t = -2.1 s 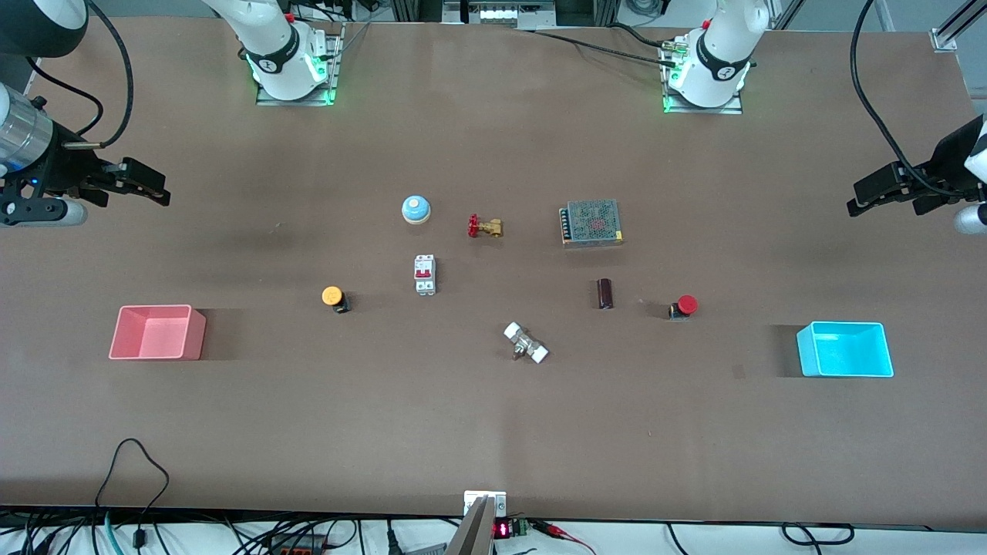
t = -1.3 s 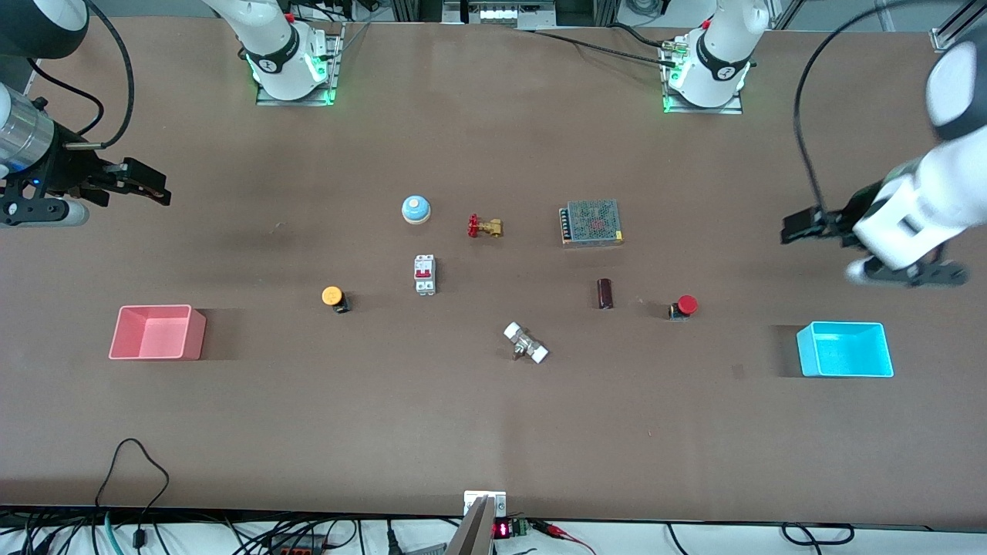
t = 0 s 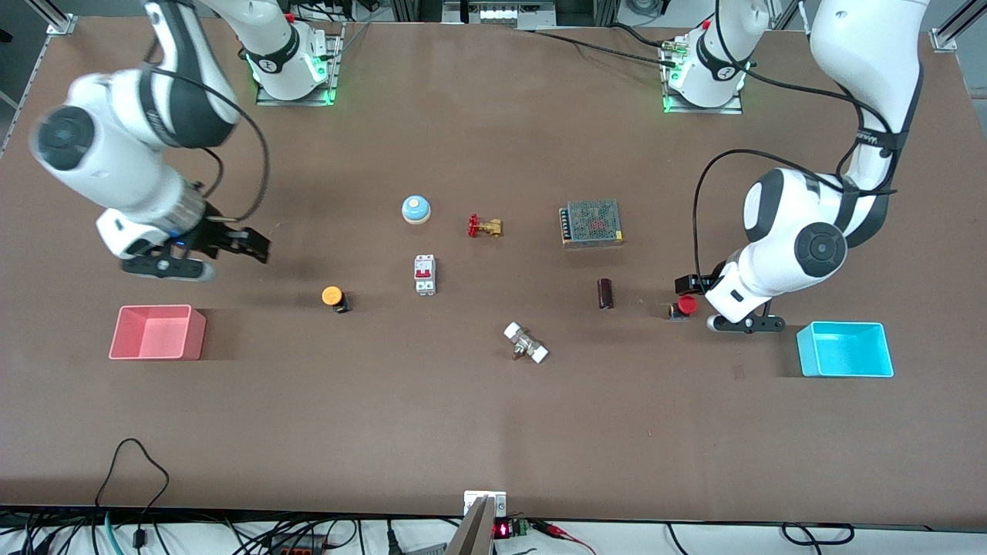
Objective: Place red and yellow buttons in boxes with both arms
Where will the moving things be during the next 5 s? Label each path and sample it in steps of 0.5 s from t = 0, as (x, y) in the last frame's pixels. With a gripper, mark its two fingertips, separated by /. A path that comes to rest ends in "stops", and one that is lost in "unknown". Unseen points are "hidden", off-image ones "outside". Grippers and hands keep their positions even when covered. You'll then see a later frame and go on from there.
yellow push button: (335, 299) (335, 299) (335, 299) (335, 299) (335, 299) (335, 299) (335, 299) hidden (168, 286) (142, 298) (133, 315)
red push button: (682, 307) (682, 307) (682, 307) (682, 307) (682, 307) (682, 307) (694, 310) (749, 314) (831, 314) (850, 332) (855, 347)
robot's left gripper: (682, 291)/(723, 292) (668, 299)/(708, 298) (662, 297)/(701, 297) (661, 298)/(697, 297) (663, 299)/(693, 299) (668, 304)/(689, 304) (673, 310)/(691, 309) (738, 305)/(757, 303) (814, 309)/(833, 305) (835, 336)/(854, 334) (838, 342)/(856, 341)
robot's right gripper: (215, 255)/(262, 258) (277, 276)/(322, 274) (295, 290)/(339, 284) (306, 304)/(348, 298) (312, 305)/(353, 299) (321, 306)/(349, 300) (328, 305)/(344, 302) (298, 304)/(315, 299) (150, 294)/(169, 285) (143, 307)/(158, 295) (132, 328)/(146, 314)

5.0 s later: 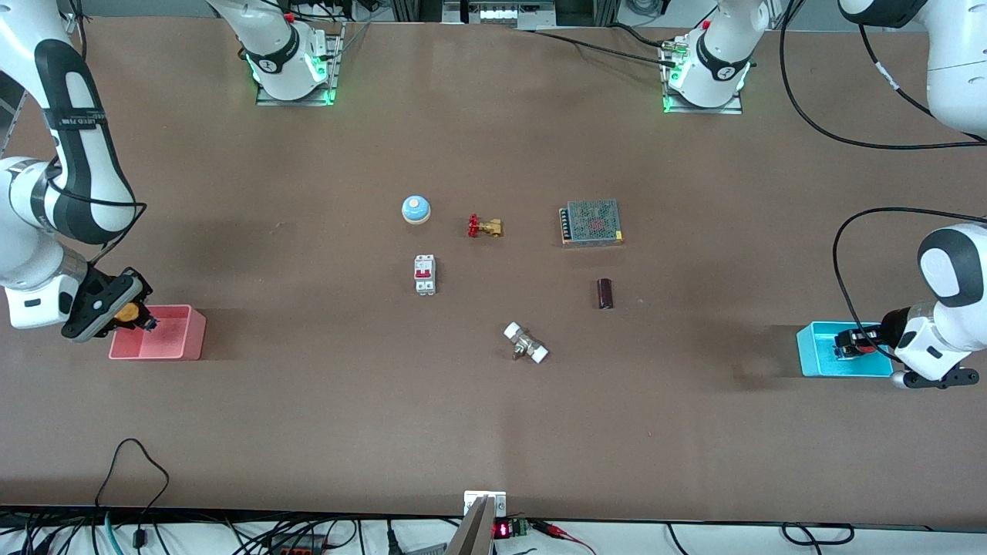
yellow push button: (133, 315) (137, 328) (148, 328) (151, 328) stops
robot's left gripper: (839, 342)/(857, 341) (828, 338)/(845, 338) (831, 343)/(855, 342) (840, 352)/(883, 351) (834, 335)/(887, 341) (817, 302)/(877, 306) (852, 249)/(915, 249) (851, 244)/(914, 244) (856, 244)/(918, 242) (851, 239)/(914, 238) (853, 232)/(915, 231)
robot's right gripper: (132, 327)/(146, 313) (136, 339)/(149, 325) (146, 340)/(158, 326) (151, 339)/(162, 324) (155, 338)/(166, 323) (157, 338)/(168, 322) (156, 339)/(171, 320) (151, 343)/(171, 318) (136, 349)/(158, 324) (94, 328)/(122, 301) (113, 252)/(148, 236)

